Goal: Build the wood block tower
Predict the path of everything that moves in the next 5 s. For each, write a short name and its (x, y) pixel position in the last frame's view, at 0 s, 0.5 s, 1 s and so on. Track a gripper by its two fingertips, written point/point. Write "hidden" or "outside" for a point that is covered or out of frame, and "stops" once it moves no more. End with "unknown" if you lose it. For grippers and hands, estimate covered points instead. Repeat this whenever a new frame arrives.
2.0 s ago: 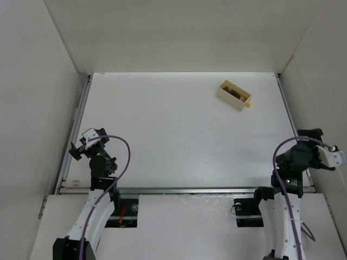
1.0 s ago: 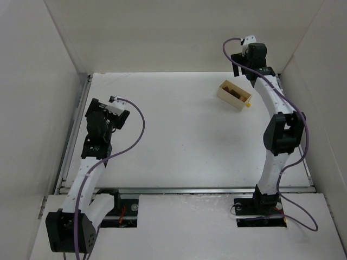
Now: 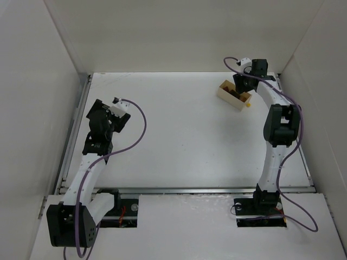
open light wooden box: (234, 95) (234, 95) (232, 93) (230, 97) (217, 106) (213, 111) (211, 113) (211, 113) (210, 113) (209, 113) (203, 116)
dark brown arch block: (235, 94) (235, 94) (233, 93) (230, 96) hidden hidden hidden hidden hidden hidden (182, 124)
striped tan wood block: (242, 99) (242, 99) (237, 99) (234, 102) hidden hidden hidden hidden hidden hidden (186, 132)
small red-brown wedge block: (227, 89) (227, 89) (227, 87) (225, 90) hidden hidden hidden hidden hidden hidden (182, 116)
robot's left gripper: (97, 107)/(117, 117) (98, 108)/(117, 117) (97, 107)/(116, 118) (94, 106)/(115, 116) (92, 107)/(113, 117) (92, 109)/(113, 118) (93, 112)/(114, 121) stops
robot's right gripper: (237, 90)/(246, 86) (239, 90)/(243, 89) (239, 90)/(239, 90) (237, 91)/(237, 91) (224, 102)/(224, 102) (209, 113)/(216, 109) (199, 111)/(217, 106) (203, 108)/(220, 107) (203, 111)/(219, 111) (203, 111)/(217, 109) (195, 116)/(209, 111)

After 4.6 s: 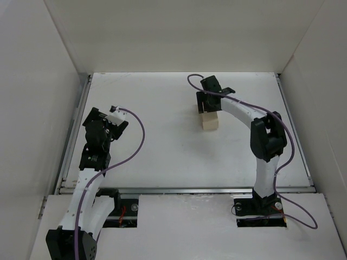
open light wooden box: (209, 113) (202, 117) (207, 113) (208, 113) (212, 113) (221, 115) stops
dark brown arch block: hidden (182, 124) (170, 128) (170, 128) (170, 128) (170, 128) (170, 128) (170, 128) (169, 128) (168, 128) (164, 127)
striped tan wood block: hidden (186, 132) (180, 139) (179, 139) (179, 139) (179, 139) (179, 139) (179, 139) hidden hidden hidden
small red-brown wedge block: hidden (182, 116) (172, 120) (172, 120) (172, 120) (172, 120) (172, 120) (172, 120) hidden hidden hidden
robot's left gripper: (93, 114)/(114, 122) (94, 114)/(114, 122) (94, 114)/(114, 123) (94, 114)/(114, 123) (94, 114)/(114, 123) (94, 114)/(114, 123) (94, 114)/(114, 123) (98, 108)/(120, 118) (97, 112)/(119, 120) (98, 115)/(119, 123) (101, 115)/(121, 125)
robot's right gripper: (203, 111)/(216, 109) (196, 116)/(209, 111) (201, 110)/(216, 108) (206, 110)/(216, 113) (210, 110)/(220, 114) (220, 113)/(233, 119) (218, 105)/(235, 105) (194, 128)/(204, 111) (178, 145)/(180, 128) (179, 143)/(179, 133) (178, 132)/(178, 132)

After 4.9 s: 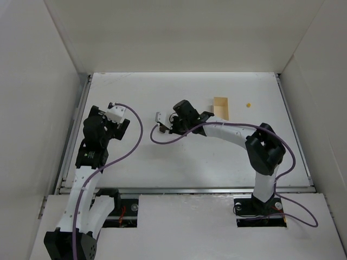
dark brown arch block: (164, 127) (164, 126) (164, 126) (164, 126) (164, 126) (164, 126) hidden hidden hidden hidden (183, 136)
robot's left gripper: (99, 115)/(120, 124) (115, 116)/(132, 129) (145, 103)/(156, 112) (157, 117)/(168, 126) (159, 122)/(168, 129) (162, 127)/(166, 130) (181, 139)/(182, 144) (182, 137)/(182, 142) (181, 136)/(182, 140) (180, 131)/(181, 141) (178, 131)/(180, 142)
robot's right gripper: (175, 130)/(175, 130) (187, 132)/(188, 130) (211, 107)/(221, 100) (233, 106)/(251, 101) (233, 107)/(251, 102) (233, 107)/(251, 103) (232, 109)/(249, 104) (231, 110)/(249, 105) (231, 110)/(248, 105) (230, 111)/(248, 105) (225, 112)/(243, 103)

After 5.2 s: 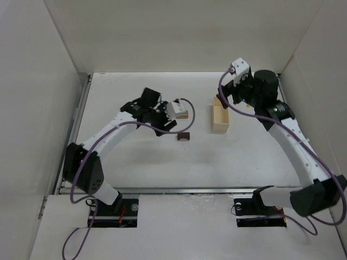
striped tan wood block: (182, 114) (182, 114) (182, 114) (182, 114) (181, 114) (183, 104) (181, 113) (179, 116) (179, 116) (179, 117) (179, 120)
robot's left gripper: (165, 122)/(169, 132) (134, 124)/(144, 130) (130, 124)/(140, 129) (129, 125)/(139, 130) (128, 125)/(138, 130) (137, 99)/(146, 108) (166, 101)/(168, 118) (177, 111)/(177, 126) (177, 113)/(177, 121) stops
robot's right gripper: (216, 95)/(233, 82) (183, 113)/(189, 97) (181, 121)/(184, 106) (181, 121)/(183, 112) (182, 117)/(184, 113) (184, 108)/(186, 103) (181, 121)/(183, 115) (178, 121)/(180, 115) (178, 121)/(181, 114) (178, 122)/(180, 115) (179, 127)/(186, 111)

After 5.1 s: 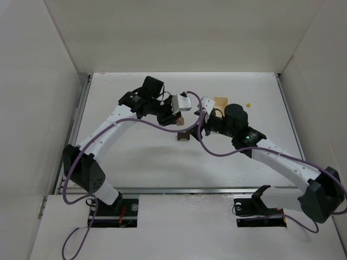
striped tan wood block: (179, 120) (184, 128) hidden hidden hidden hidden hidden hidden hidden hidden hidden
robot's left gripper: (176, 117)/(177, 122) (183, 125)/(184, 130) (184, 129)/(185, 134) stops
robot's right gripper: (185, 129)/(194, 113) (217, 133)/(234, 120) (225, 135)/(244, 124) stops

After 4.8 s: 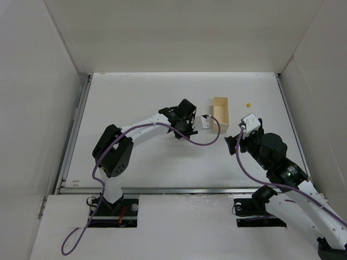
robot's left gripper: (182, 127)/(183, 134) (183, 128)/(184, 134) (183, 128)/(183, 134) (182, 128)/(183, 133) (181, 129)/(181, 137) (181, 127)/(182, 135) (180, 127)/(181, 134) (180, 125)/(182, 137) (179, 125)/(182, 138) (166, 95)/(171, 107) (164, 106)/(164, 115)
robot's right gripper: (224, 137)/(243, 125) (224, 137)/(242, 126) (224, 137)/(242, 126) (224, 137)/(242, 126) (224, 137)/(242, 126) (224, 137)/(242, 126) (223, 137)/(242, 126) (223, 138)/(241, 126) (223, 138)/(241, 126) (220, 137)/(238, 124) (219, 134)/(236, 121)

